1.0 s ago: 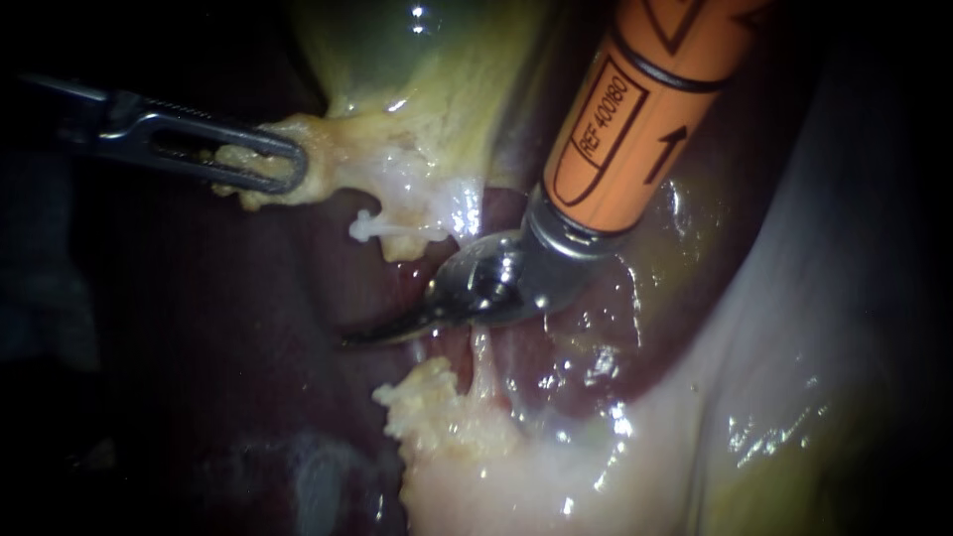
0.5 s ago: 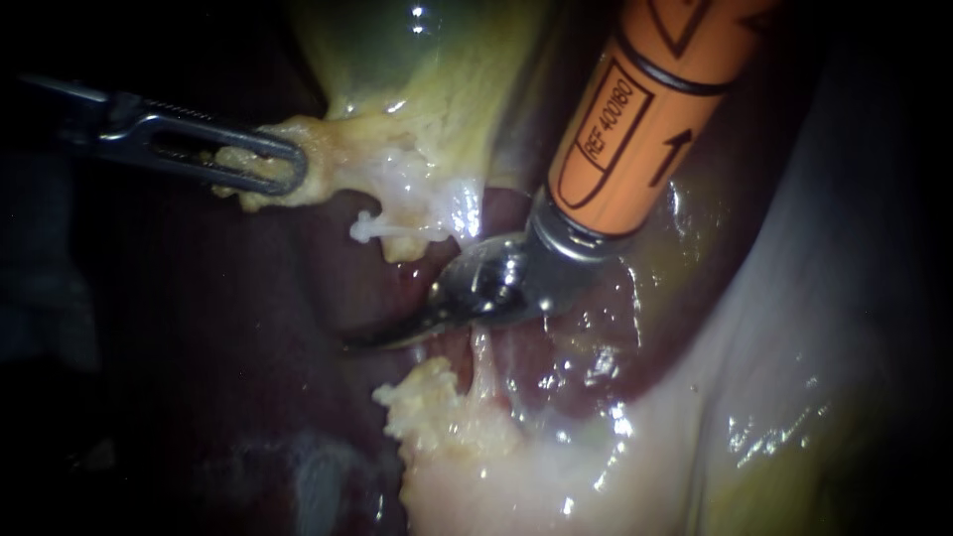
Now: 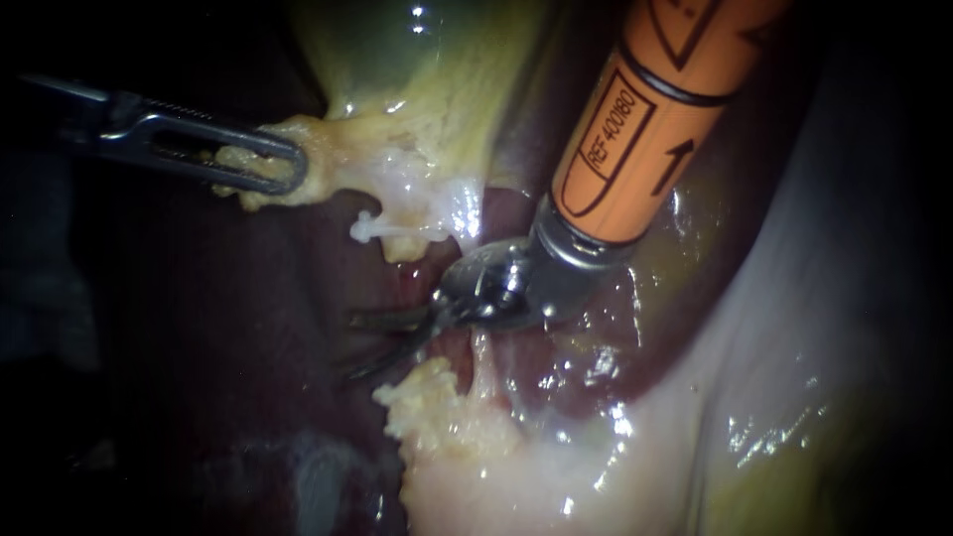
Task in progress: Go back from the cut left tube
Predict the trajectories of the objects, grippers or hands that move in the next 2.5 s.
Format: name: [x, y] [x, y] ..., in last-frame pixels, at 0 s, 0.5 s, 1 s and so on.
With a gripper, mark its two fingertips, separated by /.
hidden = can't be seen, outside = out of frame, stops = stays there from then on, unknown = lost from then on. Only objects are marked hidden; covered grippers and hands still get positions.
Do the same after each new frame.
yellow-green gallbladder with clipped duct: [414, 107] [414, 107] [417, 108] [419, 109] [425, 111] [438, 115]
left gripper: [307, 167]/[301, 176] [307, 167]/[301, 176] [313, 167]/[307, 176] [320, 167]/[312, 176] [338, 171]/[330, 180] [390, 186]/[383, 195]
right gripper: [347, 317]/[340, 383] [390, 325]/[392, 389] [465, 300]/[469, 372] [539, 275]/[546, 355] [599, 255]/[608, 341] [599, 255]/[608, 341]

